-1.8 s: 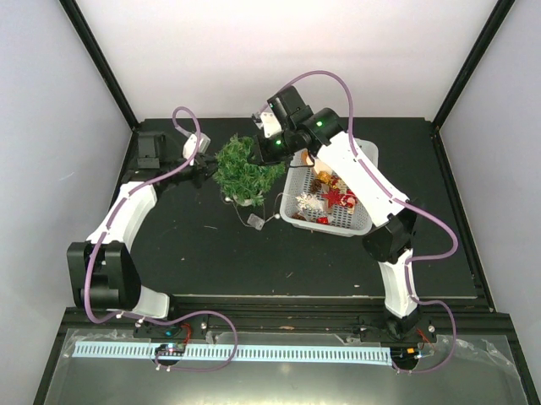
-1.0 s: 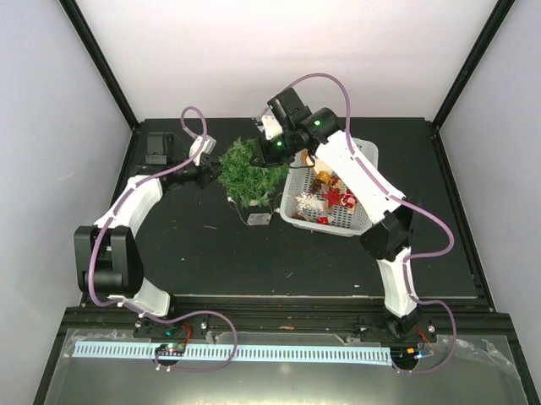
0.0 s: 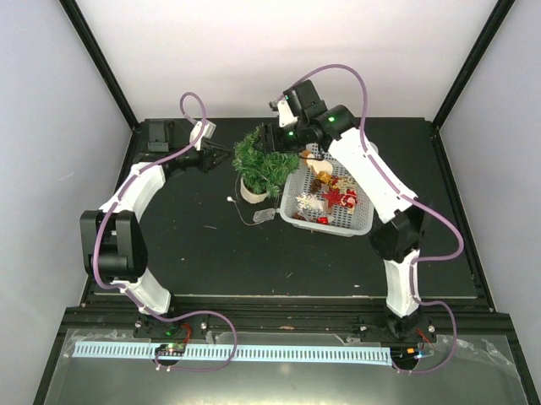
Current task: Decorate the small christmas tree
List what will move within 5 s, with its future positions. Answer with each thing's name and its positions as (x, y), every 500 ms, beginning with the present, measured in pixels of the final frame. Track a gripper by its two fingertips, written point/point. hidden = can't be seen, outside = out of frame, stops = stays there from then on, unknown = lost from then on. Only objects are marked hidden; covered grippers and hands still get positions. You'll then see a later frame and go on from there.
small green Christmas tree: (262, 166) (264, 167) (266, 190) (266, 208) (266, 207) (266, 207) (260, 202) (255, 200) (254, 199) (255, 200) (258, 192)
string lights with battery box: (258, 212) (259, 212) (258, 212) (258, 212) (258, 212) (258, 212) (255, 228) (253, 238) (252, 238) (253, 238) (254, 232)
robot's left gripper: (226, 151)/(230, 154) (223, 151)/(228, 154) (229, 156)/(234, 159) (259, 180)/(262, 182) (259, 180)/(262, 182) (260, 181)/(263, 182) (260, 195)/(262, 196) (259, 204)/(262, 206) (258, 205)/(263, 207) (252, 202)/(261, 205) (234, 188)/(247, 191)
robot's right gripper: (255, 146)/(275, 146) (269, 140)/(291, 140) (266, 138)/(276, 140) (268, 162)/(285, 163) (273, 211)/(291, 206) (283, 230)/(292, 227) (271, 191)/(271, 191) (264, 185)/(264, 185) (255, 177)/(255, 177) (262, 177)/(262, 177) (262, 173)/(262, 173)

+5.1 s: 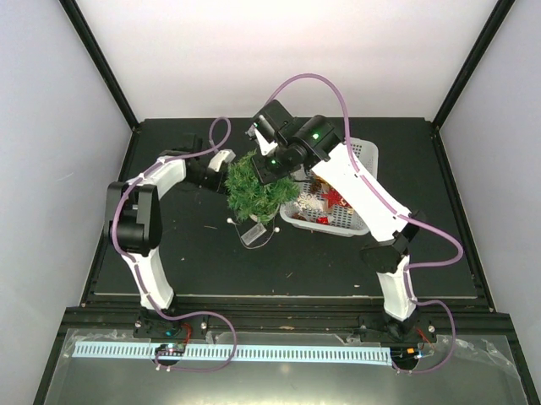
white plastic basket of ornaments: (330, 185) (330, 185) (330, 185) (330, 185) (330, 185) (330, 185) (332, 182) (340, 167) stops
robot's left gripper: (231, 187)/(244, 190) (224, 185)/(237, 187) (223, 185)/(236, 187) (219, 183)/(233, 185) (214, 179)/(228, 181) (193, 175)/(208, 176) (177, 167)/(197, 175) (175, 176)/(195, 187) (179, 179)/(198, 189) stops
robot's right gripper: (262, 174)/(262, 173) (257, 174)/(260, 173) (255, 178)/(269, 173) (262, 171)/(287, 163) (287, 180)/(308, 176) (302, 227)/(306, 227) (309, 233)/(314, 233) (332, 203)/(340, 205) (314, 186)/(326, 188) (300, 187)/(314, 191) (307, 188)/(307, 188)

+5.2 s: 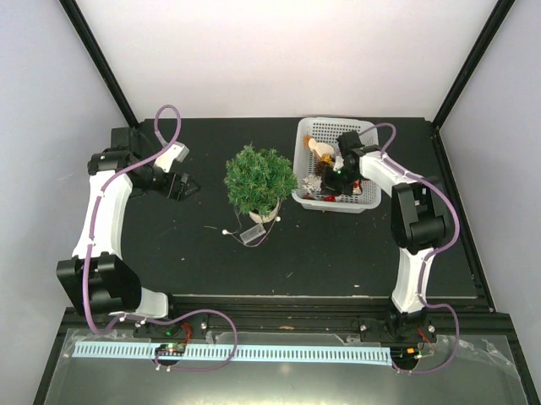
string lights with battery box: (254, 230) (260, 231) (267, 232) (267, 232) (267, 232) (267, 232) (267, 232) (267, 232) (267, 230) (269, 227) (276, 221)
white plastic basket of ornaments: (337, 165) (349, 167) (361, 170) stops
robot's right gripper: (322, 193)/(322, 193) (370, 199)/(370, 199) (363, 178)/(374, 183) (329, 196)/(347, 204) (315, 210)/(333, 220) (312, 213)/(329, 223) (316, 210)/(318, 212) (311, 207)/(324, 215) (313, 213)/(319, 216) (318, 197)/(318, 197) (327, 172)/(327, 172)

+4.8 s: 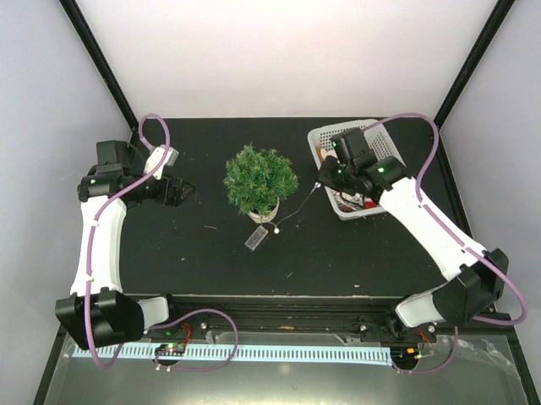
string lights with battery box: (275, 223) (278, 219) (275, 218) (268, 221) (260, 228) (252, 232) (237, 222) (234, 209) (241, 200) (230, 203) (227, 193)
robot's left gripper: (173, 179)/(194, 188) (176, 175)/(196, 191) (183, 182)/(200, 201) (188, 187)/(202, 207) (192, 189)/(206, 211) (193, 195)/(208, 213) (192, 193)/(208, 211) (181, 171)/(200, 190) (199, 168)/(211, 189) (225, 171)/(238, 194) (215, 153)/(236, 172)
robot's right gripper: (325, 176)/(325, 176) (322, 165)/(322, 165) (310, 175)/(310, 175) (283, 178)/(283, 178) (252, 205)/(252, 205) (249, 225)/(249, 225) (213, 193)/(213, 193) (222, 140)/(222, 140) (219, 122)/(219, 122) (205, 123)/(205, 123) (206, 117)/(206, 117)

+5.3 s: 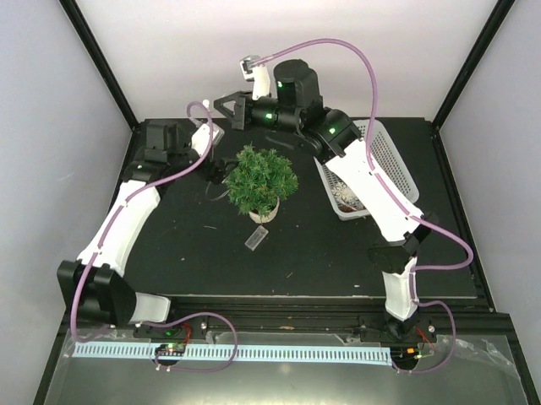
string lights with battery box: (226, 187) (229, 175) (232, 173) (240, 164) (243, 162) (246, 160) (253, 160) (264, 162) (271, 165) (271, 166) (271, 169)
robot's left gripper: (216, 145)/(238, 163) (216, 124)/(239, 142) (223, 123)/(243, 142) (224, 125)/(244, 142) (219, 121)/(239, 138) (216, 125)/(236, 143) (216, 128)/(235, 145) (215, 131)/(234, 148) stops
robot's right gripper: (217, 103)/(217, 103) (232, 87)/(232, 87) (242, 82)/(242, 82) (266, 63)/(266, 63) (262, 59)/(262, 59) (274, 54)/(274, 54) (297, 66)/(297, 66) (318, 68)/(318, 68) (327, 76)/(327, 76) (333, 71)/(333, 71) (330, 88)/(330, 88)

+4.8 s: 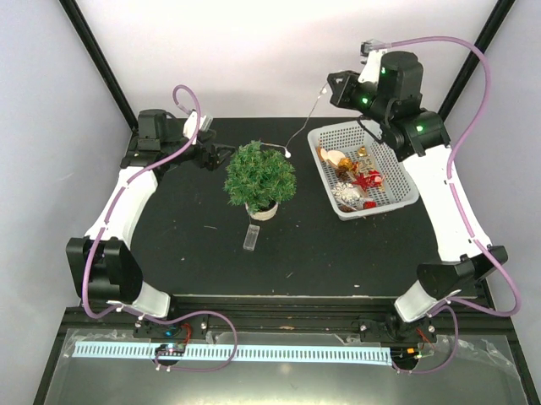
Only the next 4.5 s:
string lights with battery box: (271, 167) (271, 172) (267, 178) (263, 185) (258, 192) (255, 192) (253, 189) stops
robot's left gripper: (215, 134)/(234, 150) (215, 134)/(233, 150) (215, 136)/(233, 151) (213, 136)/(232, 151) (209, 136)/(230, 151) (207, 132)/(229, 149) (214, 146)/(232, 163) (215, 146)/(233, 163) (223, 144)/(235, 163) (233, 140)/(242, 164)
robot's right gripper: (331, 78)/(331, 78) (330, 99)/(330, 99) (316, 128)/(316, 128) (301, 157)/(301, 157) (265, 177)/(265, 177) (234, 177)/(234, 177) (238, 161)/(239, 160) (243, 147)/(246, 146) (245, 144)/(246, 143) (246, 141)/(246, 141)

